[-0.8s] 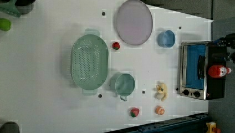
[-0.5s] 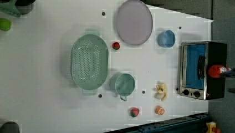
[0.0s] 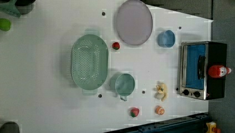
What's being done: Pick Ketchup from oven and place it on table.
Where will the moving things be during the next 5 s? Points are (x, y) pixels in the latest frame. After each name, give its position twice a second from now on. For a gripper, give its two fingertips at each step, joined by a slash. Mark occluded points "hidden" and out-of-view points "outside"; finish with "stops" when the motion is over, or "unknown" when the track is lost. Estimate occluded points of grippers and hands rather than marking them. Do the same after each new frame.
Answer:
red ketchup bottle: (218, 71) (218, 71) (218, 71) (218, 71) (221, 70) (225, 69) hidden hidden (189, 58) (168, 68) (163, 63)
black robot gripper: outside outside (228, 66)/(230, 81) (226, 63)/(226, 79) (225, 62)/(226, 78) (228, 61)/(229, 77) outside outside (181, 58)/(191, 68) (161, 68)/(172, 75) (157, 62)/(166, 71)

